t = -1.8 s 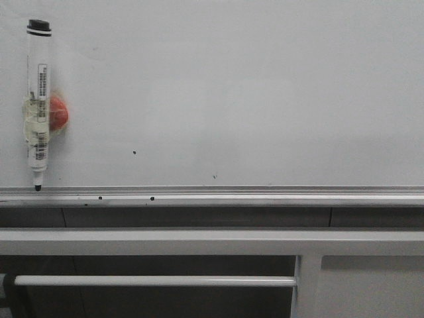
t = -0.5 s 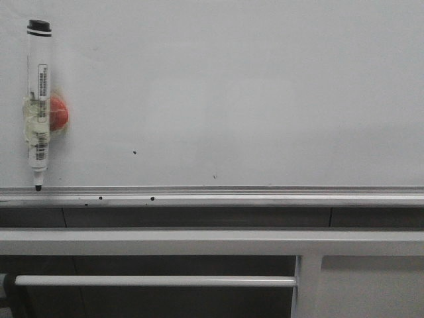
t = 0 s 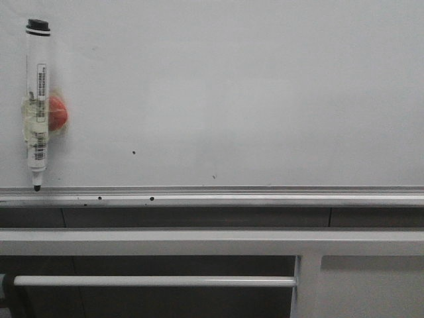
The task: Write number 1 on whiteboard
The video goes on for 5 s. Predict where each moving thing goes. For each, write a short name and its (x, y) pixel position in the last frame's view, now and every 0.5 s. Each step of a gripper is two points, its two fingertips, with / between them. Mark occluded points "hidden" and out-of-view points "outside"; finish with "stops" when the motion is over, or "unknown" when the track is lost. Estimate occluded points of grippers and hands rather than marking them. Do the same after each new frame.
left gripper: outside outside outside outside outside outside outside (41, 160)/(17, 149) (56, 149)/(40, 144) (53, 145)/(39, 140) (60, 146)/(45, 139)

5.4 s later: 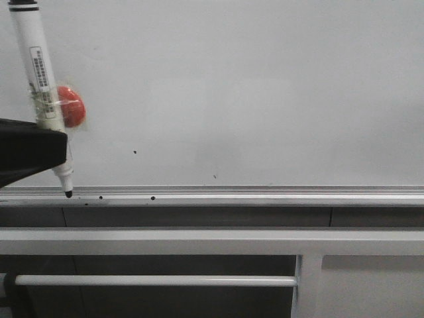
white marker with taped red magnet: (47, 96) (109, 106) (156, 114) (160, 115) (159, 119) (164, 113) (170, 104) (252, 97) (384, 90) (397, 68) (396, 72)
left gripper: (66, 148)/(52, 139) (109, 160)/(96, 143) (138, 173)/(127, 144) (141, 175)/(132, 144) (142, 179)/(132, 148) (114, 162)/(99, 118) (79, 141)/(58, 79) outside outside outside outside
right gripper: outside outside (240, 98)/(268, 83) (184, 103)/(205, 87) (148, 108)/(178, 90) (156, 95)/(183, 81) (176, 76)/(196, 68) outside outside outside outside

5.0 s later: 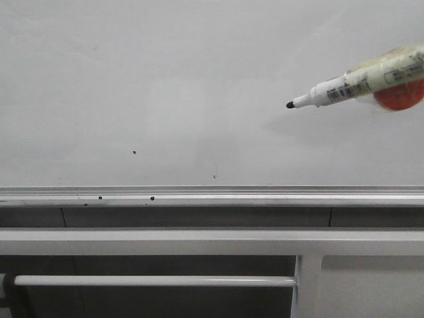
white marker with taped red magnet: (396, 72) (378, 58) (361, 43) (324, 134) (295, 181) (224, 129) (178, 78) (157, 59) (150, 53) (153, 56) (150, 48)
left gripper: outside outside outside outside outside (26, 124)/(13, 65) (140, 187)/(117, 116) (139, 157)/(110, 93) (138, 142)/(110, 86) (137, 137)/(112, 88) (135, 128)/(111, 87)
right gripper: outside outside (419, 20)/(423, 15) (365, 111)/(376, 103) (344, 150)/(354, 133) (254, 85)/(269, 78) (203, 23)/(229, 25) (188, 7)/(213, 7) (183, 0)/(209, 2) (185, 1)/(211, 5) outside

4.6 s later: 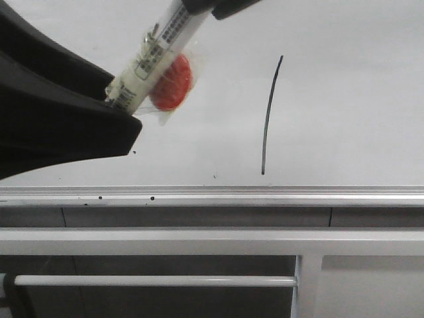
white marker with taped red magnet: (154, 57) (149, 45) (143, 33) (91, 38) (42, 40) (74, 90) (107, 126) (107, 113) (106, 102) stops
left gripper: (136, 136)/(113, 89) (134, 126)/(111, 87) (132, 115)/(108, 85) (96, 116)/(74, 98) (61, 112)/(40, 102) (80, 191)/(82, 149) (113, 240)/(123, 182) (131, 205)/(127, 166) (140, 184)/(131, 156) (135, 191)/(131, 160) (118, 210)/(124, 170)

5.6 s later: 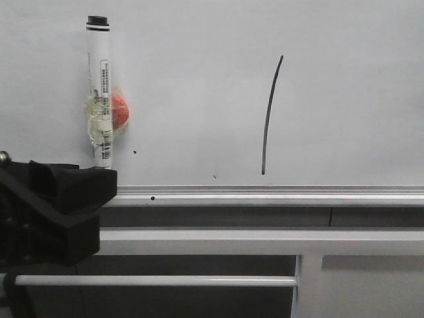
left gripper: (99, 233)/(116, 183) (48, 180)/(38, 169) (19, 157)/(4, 155) (21, 153)/(9, 149) (30, 152)/(20, 146) (31, 150)/(21, 143) outside outside outside outside outside

